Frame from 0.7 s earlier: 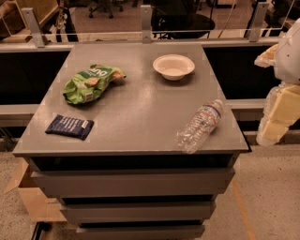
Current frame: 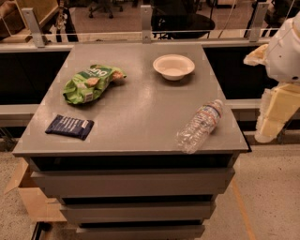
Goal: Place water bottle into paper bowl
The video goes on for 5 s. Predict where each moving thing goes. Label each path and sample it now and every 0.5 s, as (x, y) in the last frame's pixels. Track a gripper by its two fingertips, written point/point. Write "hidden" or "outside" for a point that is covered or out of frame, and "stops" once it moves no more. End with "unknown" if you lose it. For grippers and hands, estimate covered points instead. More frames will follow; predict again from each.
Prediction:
clear plastic water bottle: (201, 127) (201, 127) (201, 127) (201, 125) (201, 120) (202, 115) (204, 103) (206, 86) (207, 67) (208, 54) (204, 52)
robot gripper with yellow fingers: (244, 61)/(261, 140) (224, 72)/(250, 141) (204, 82)/(239, 142) (192, 91)/(229, 141) (195, 96)/(221, 133) (198, 101)/(213, 126) (201, 93)/(212, 114) (204, 77)/(214, 98) (204, 59)/(213, 78) (205, 47)/(213, 66) (201, 46)/(208, 64)

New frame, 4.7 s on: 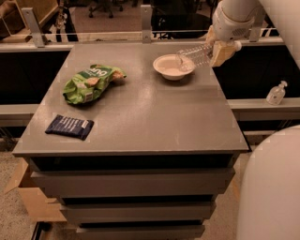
clear plastic water bottle: (208, 54) (202, 51) (195, 47) (189, 45) (184, 46) (181, 47) (178, 48) (177, 49) (177, 51) (175, 52) (175, 61)
white paper bowl: (174, 67) (174, 67) (174, 67) (174, 67) (174, 67) (174, 67) (174, 67) (174, 67) (174, 67) (174, 67) (179, 71)
robot gripper with yellow fingers: (205, 47)/(213, 66) (200, 45)/(206, 62) (194, 43)/(199, 59) (188, 41)/(192, 57) (183, 41)/(187, 56) (180, 41)/(184, 56) (178, 43)/(182, 59) (177, 44)/(181, 60) (176, 45)/(181, 61) (174, 46)/(180, 64) (172, 26)/(187, 74)

